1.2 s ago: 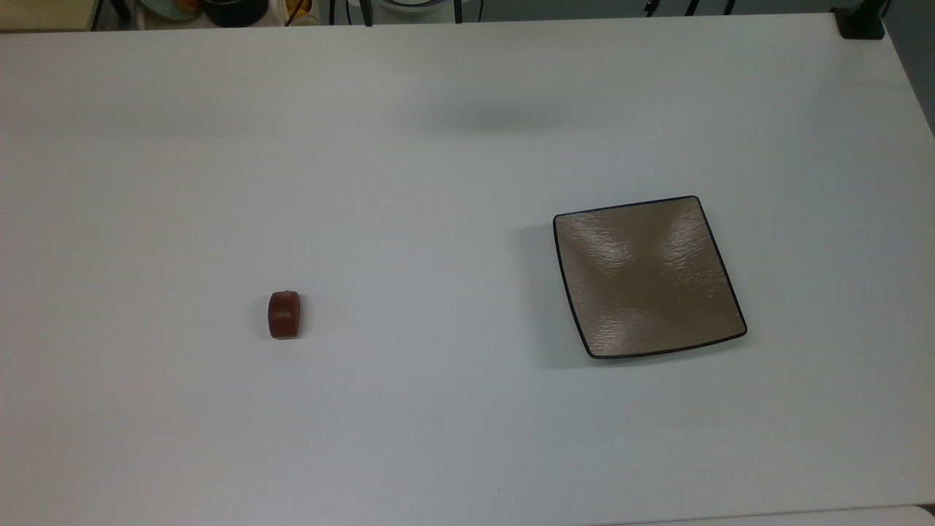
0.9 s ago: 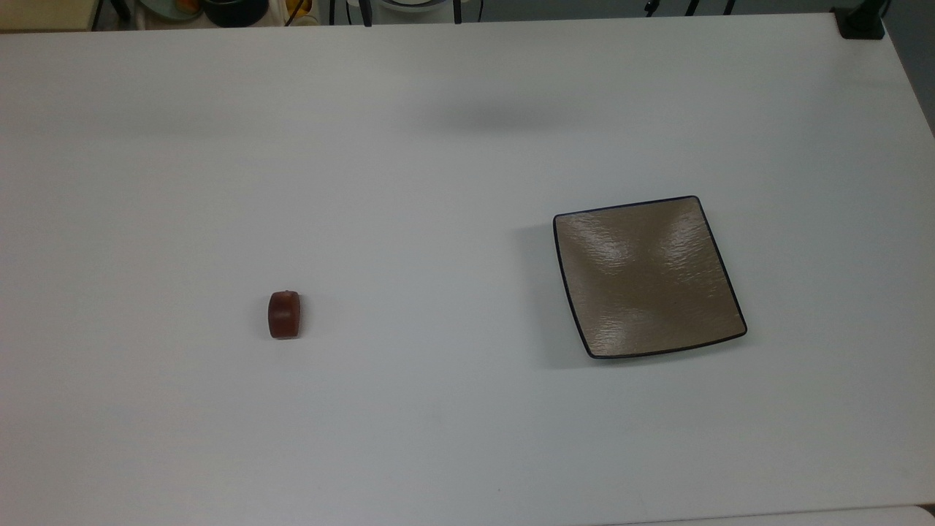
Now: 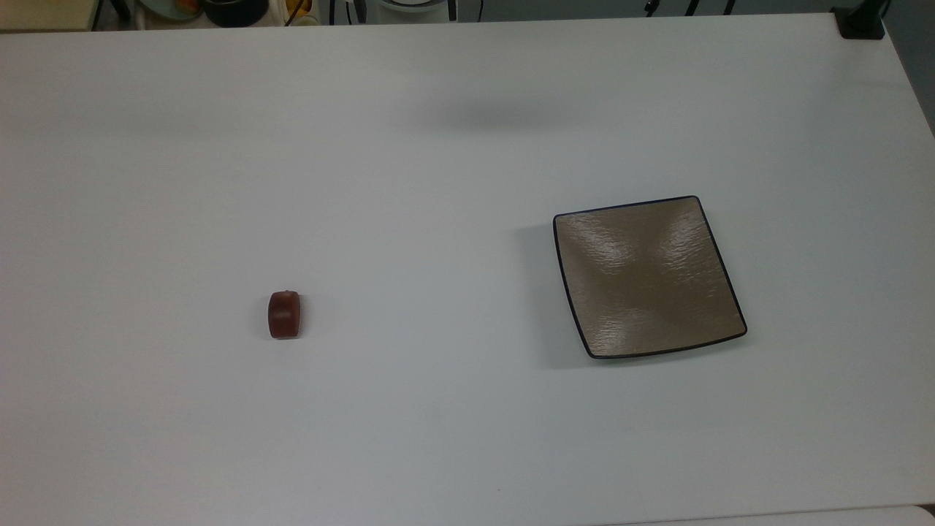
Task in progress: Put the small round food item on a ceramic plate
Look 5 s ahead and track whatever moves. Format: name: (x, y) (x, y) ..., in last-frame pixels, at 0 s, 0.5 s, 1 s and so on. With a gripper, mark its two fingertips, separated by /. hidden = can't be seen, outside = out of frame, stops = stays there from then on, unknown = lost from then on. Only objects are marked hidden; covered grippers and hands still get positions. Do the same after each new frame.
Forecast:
small round reddish-brown food item: (285, 314) (285, 314) (285, 314) (285, 314) (285, 314) (285, 314) (284, 315) (281, 317) (270, 280) (315, 165) (413, 138)
gripper: (367, 19)/(449, 17) (368, 26)/(449, 25) (348, 87)/(431, 87) (279, 180)/(360, 188) (249, 262)/(321, 273) (257, 294)/(324, 304) (255, 314)/(316, 323) (270, 324)/(298, 328) (255, 290)/(285, 294) (301, 172)/(335, 174) (394, 150)/(428, 148)

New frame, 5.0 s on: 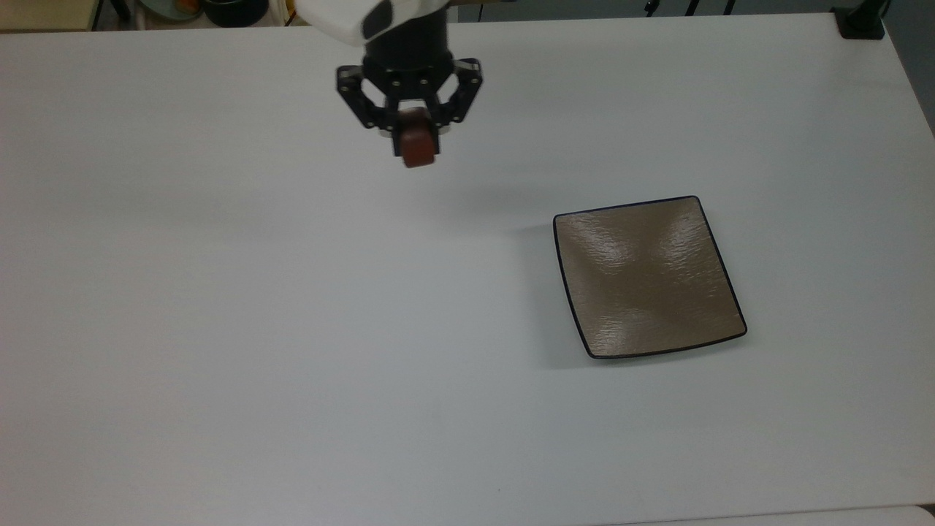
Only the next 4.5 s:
small round reddish-brown food item: (416, 137) (539, 174) (623, 226) (656, 259) (653, 280) stops
gripper: (397, 150)/(431, 148) (522, 185)/(556, 182) (607, 239)/(639, 235) (641, 273)/(670, 268) (640, 293)/(667, 288) (624, 295)/(680, 285) (633, 276)/(705, 264) (519, 122)/(606, 127) outside/(472, 2) outside/(444, 4)

